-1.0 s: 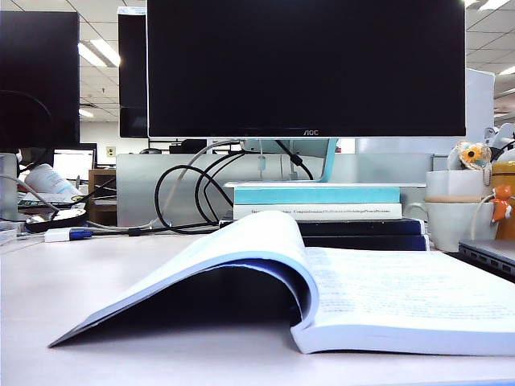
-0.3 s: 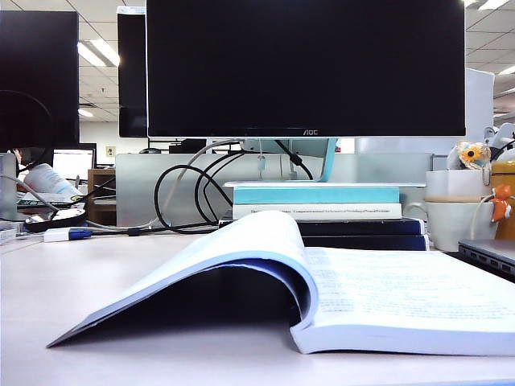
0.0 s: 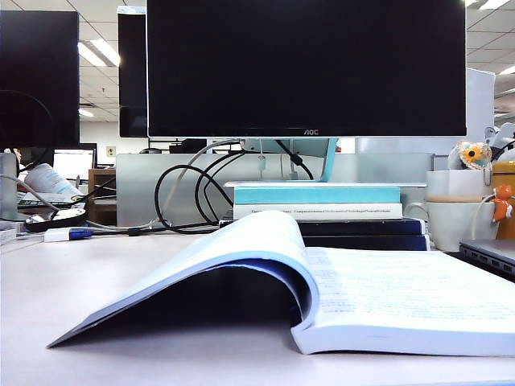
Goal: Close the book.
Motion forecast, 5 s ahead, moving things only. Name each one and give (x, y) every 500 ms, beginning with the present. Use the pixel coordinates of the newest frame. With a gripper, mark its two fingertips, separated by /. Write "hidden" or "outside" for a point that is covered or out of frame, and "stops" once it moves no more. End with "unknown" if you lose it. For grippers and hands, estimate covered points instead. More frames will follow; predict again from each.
dark blue paperback book: (322, 289) (322, 289) (322, 289) (322, 289) (322, 289) (322, 289) (322, 289) (328, 286) (365, 269) (392, 293) (393, 294)
left gripper: outside outside outside outside (170, 155)/(153, 137) (216, 275)/(194, 248) (231, 318)/(210, 292) (225, 276)/(208, 259) (293, 165)/(276, 162) (292, 162)/(273, 156) (131, 75)/(118, 71)
right gripper: outside outside outside outside (488, 66)/(482, 59) (489, 79)/(484, 72) (490, 93)/(484, 86) (477, 89)/(471, 82) (476, 94)/(471, 87) (478, 96)/(472, 89) outside

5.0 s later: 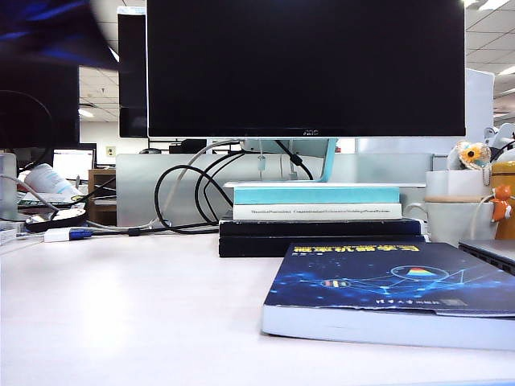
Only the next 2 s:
left gripper: (118, 68)/(106, 64) (38, 47)/(27, 45) (5, 48)/(0, 47) outside outside

